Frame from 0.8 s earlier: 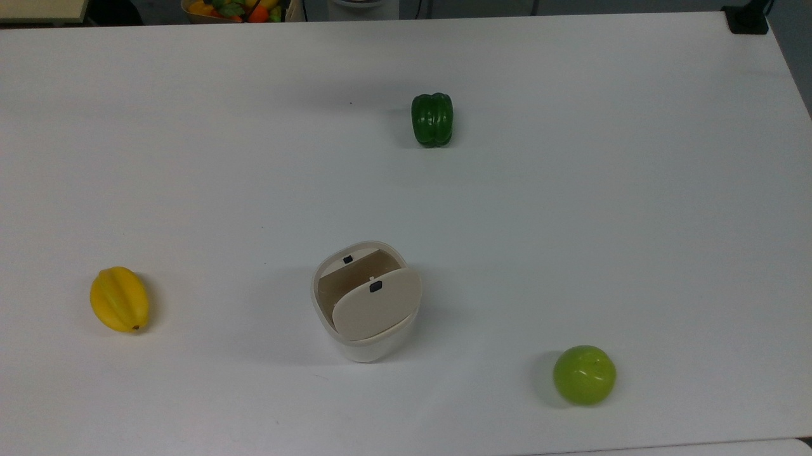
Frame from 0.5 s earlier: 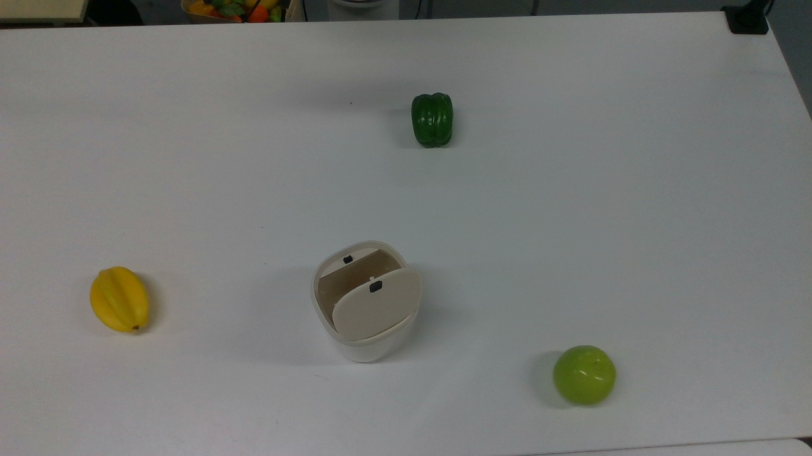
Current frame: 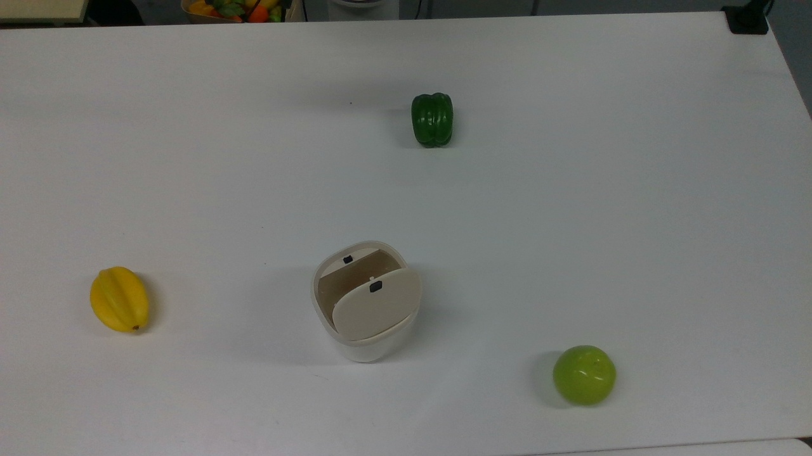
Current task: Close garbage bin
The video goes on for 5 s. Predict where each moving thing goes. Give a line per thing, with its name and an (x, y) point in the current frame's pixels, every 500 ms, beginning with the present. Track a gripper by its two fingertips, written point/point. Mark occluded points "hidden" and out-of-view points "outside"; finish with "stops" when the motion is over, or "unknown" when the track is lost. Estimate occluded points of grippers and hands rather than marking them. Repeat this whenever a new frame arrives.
gripper: (215, 2)/(285, 6) (216, 1)/(287, 5) (219, 12)/(286, 15) (248, 50)/(252, 51) (267, 93)/(267, 93) (288, 134)/(289, 134) (303, 201)/(304, 201) (324, 259)/(324, 259) (347, 265)/(348, 265) (354, 284)/(355, 283) (356, 296)/(357, 296)

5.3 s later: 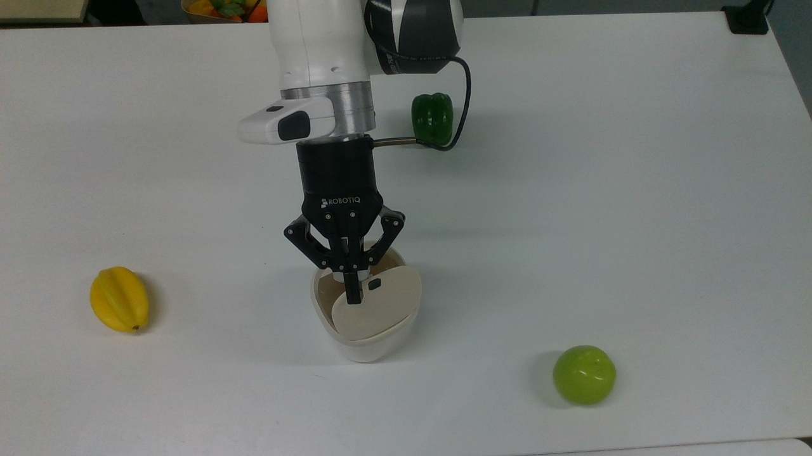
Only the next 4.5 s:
white garbage bin lid: (377, 303) (376, 300) (368, 293) stops
gripper: (356, 302)/(356, 302) (356, 302)/(357, 302) (360, 284)/(360, 284) (369, 272)/(369, 272) (357, 271)/(358, 271) (356, 271)/(357, 271) (356, 270)/(357, 270) (333, 219)/(334, 219) (326, 87)/(327, 87) (307, 3)/(312, 3)

